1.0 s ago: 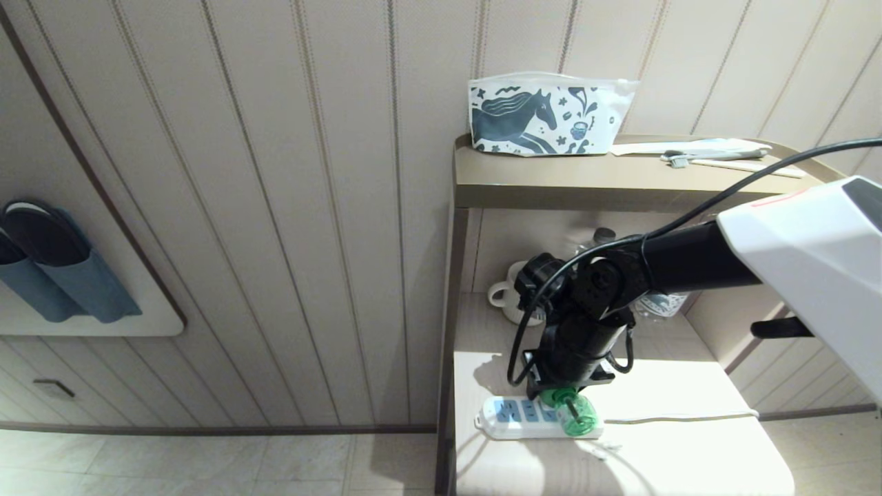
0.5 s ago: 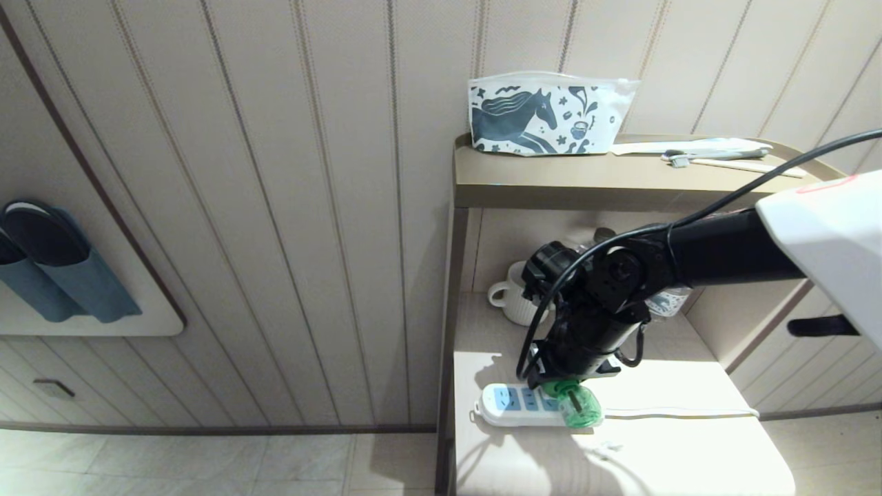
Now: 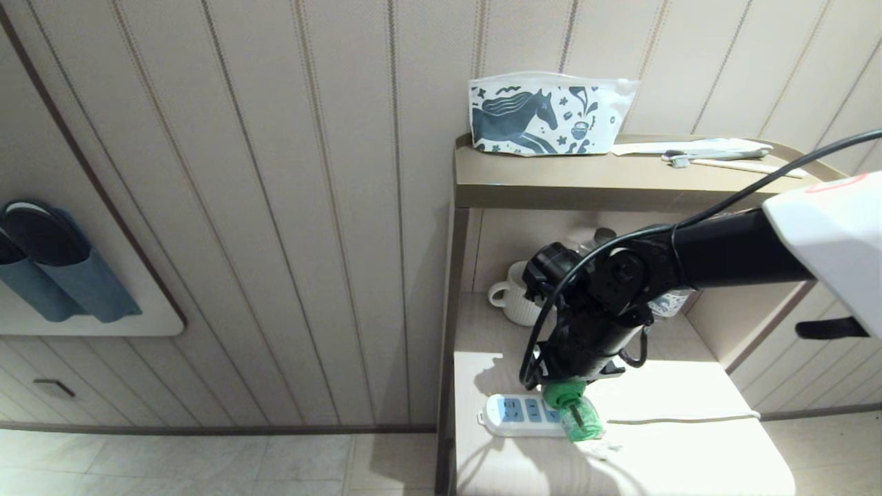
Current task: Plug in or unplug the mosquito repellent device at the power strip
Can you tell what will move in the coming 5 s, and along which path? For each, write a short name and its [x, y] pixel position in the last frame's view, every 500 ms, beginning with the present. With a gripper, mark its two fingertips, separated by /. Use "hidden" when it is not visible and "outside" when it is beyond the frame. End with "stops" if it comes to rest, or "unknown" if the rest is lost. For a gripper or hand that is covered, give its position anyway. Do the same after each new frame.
black robot gripper: [537, 393]/[587, 387] [527, 364]/[569, 360] [656, 369]/[680, 368] outside outside outside outside outside outside outside outside

